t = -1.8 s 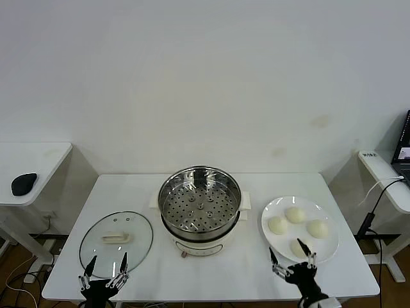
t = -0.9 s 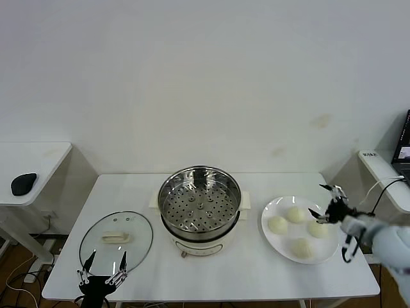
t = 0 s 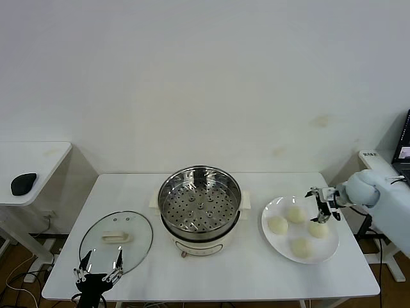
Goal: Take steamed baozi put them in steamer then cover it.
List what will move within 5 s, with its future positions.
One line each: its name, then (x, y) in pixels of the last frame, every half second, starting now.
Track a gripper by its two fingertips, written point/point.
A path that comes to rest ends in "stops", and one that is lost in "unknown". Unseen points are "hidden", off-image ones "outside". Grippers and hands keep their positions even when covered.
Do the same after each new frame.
white baozi: (295, 215) (295, 215) (295, 214) (294, 206) (283, 183) (265, 171) (238, 176) (211, 181) (195, 184) stops
robot's left gripper: (90, 252)/(120, 251) (88, 251)/(118, 251) (87, 252)/(117, 252) (86, 252)/(116, 251) (87, 248)/(117, 248) (83, 244)/(113, 243) (75, 240)/(106, 239) (71, 238)/(102, 236) stops
robot's right gripper: (303, 202)/(308, 223) (296, 205)/(301, 225) (295, 207)/(299, 222) (297, 200)/(301, 214) (285, 172)/(290, 187) (231, 155)/(239, 171) (194, 171)/(206, 182) (189, 180)/(203, 187) (187, 173)/(208, 183) (220, 160)/(236, 179) (270, 184)/(281, 206)

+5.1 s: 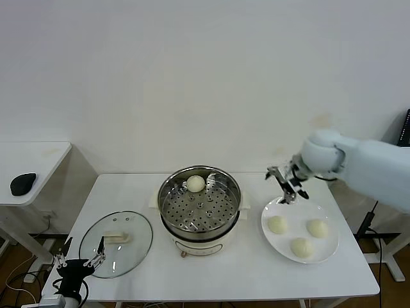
white baozi: (277, 225) (277, 225) (277, 225) (277, 225) (279, 210) (254, 191) (209, 175) (194, 189) (179, 203) stops
robot's left gripper: (72, 239)/(103, 238) (70, 240)/(100, 239) (69, 241)/(100, 240) (69, 242)/(99, 241) (68, 240)/(99, 239) (69, 235)/(100, 235) (64, 233)/(96, 231) (64, 232)/(95, 231) (64, 232)/(95, 230) (65, 232)/(96, 231) (69, 237)/(100, 236)
robot's right gripper: (275, 190)/(286, 212) (282, 207)/(291, 229) (279, 215)/(286, 237) (279, 218)/(283, 234) (283, 201)/(286, 216) (253, 164)/(255, 181) (205, 173)/(207, 189) (184, 190)/(186, 206) (183, 187)/(185, 210) (221, 177)/(226, 201) (281, 199)/(290, 224)

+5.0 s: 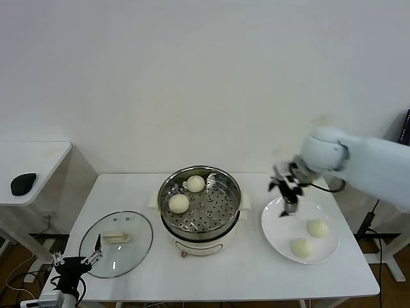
white baozi: (302, 248) (302, 248) (302, 248) (302, 248) (302, 246) (301, 234) (279, 186) (229, 180) (210, 197) (201, 217) (204, 221)
robot's left gripper: (69, 237)/(100, 236) (69, 240)/(99, 239) (65, 241)/(96, 240) (64, 241)/(95, 239) (64, 241)/(95, 240) (65, 239)/(96, 237) (67, 237)/(98, 236) (61, 236)/(93, 234) stops
robot's right gripper: (281, 199)/(290, 224) (302, 225)/(312, 249) (304, 239)/(313, 263) (303, 241)/(310, 260) (302, 242)/(307, 257) (301, 225)/(305, 239) (275, 172)/(279, 187) (219, 174)/(226, 188) (194, 198)/(206, 208) (195, 214)/(209, 222) (194, 203)/(217, 217)

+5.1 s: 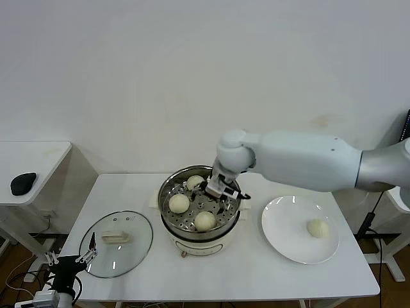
white baozi: (318, 228) (318, 228) (318, 228) (318, 228) (318, 228) (318, 228) (319, 226) (315, 209) (284, 177) (235, 172) (223, 186)
robot's left gripper: (62, 236)/(93, 233) (64, 232)/(96, 230) (69, 230)/(100, 229) (69, 233)/(100, 232) (65, 234)/(96, 233) (63, 236)/(95, 234) (63, 236)/(95, 235) (65, 234)/(96, 233) stops
robot's right gripper: (197, 197)/(219, 211) (231, 168)/(247, 189) (288, 181)/(298, 204) (313, 199)/(321, 222) (319, 214)/(326, 237) (315, 217)/(321, 237) (315, 220)/(319, 236) (315, 203)/(319, 218) (277, 164)/(281, 180) (228, 168)/(231, 185) (217, 183)/(219, 199)

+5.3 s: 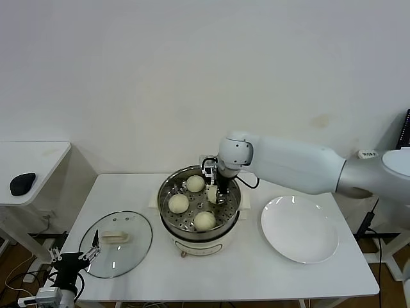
robot's left gripper: (66, 232)/(97, 231) (67, 232)/(98, 230) (72, 232)/(102, 231) (76, 235)/(107, 235) (78, 237)/(109, 237) (75, 227)/(102, 237) (97, 229)/(106, 245) (103, 224)/(108, 241) (107, 214)/(111, 231) (109, 219)/(112, 227) (108, 219)/(109, 220)
robot's right gripper: (217, 187)/(218, 203) (219, 181)/(220, 203) (232, 170)/(232, 195) (254, 157)/(245, 183) (274, 146)/(252, 164) (324, 207)/(298, 213) (335, 234)/(308, 236) (334, 245)/(307, 246) (332, 251)/(305, 252) (331, 252)/(304, 254) (327, 250)/(300, 253)

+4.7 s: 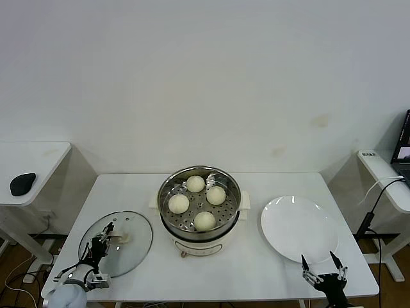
glass lid with cream handle: (116, 244) (104, 239) (88, 224) (105, 203) (146, 192) (180, 193) (198, 196) stops
robot's left gripper: (111, 222)/(112, 226) (102, 216)/(103, 217) (71, 201)/(72, 203) (94, 175)/(95, 177) (139, 165)/(140, 167) (174, 166)/(175, 168) (193, 169)/(194, 171) (196, 171)/(196, 173) (194, 168)/(195, 174) (187, 165)/(191, 183) (175, 179)/(190, 199)
robot's right gripper: (330, 252)/(303, 255) (327, 249)/(300, 252) (324, 248)/(297, 252) (316, 248)/(290, 253) (306, 252)/(280, 257) (304, 254)/(278, 260) stops

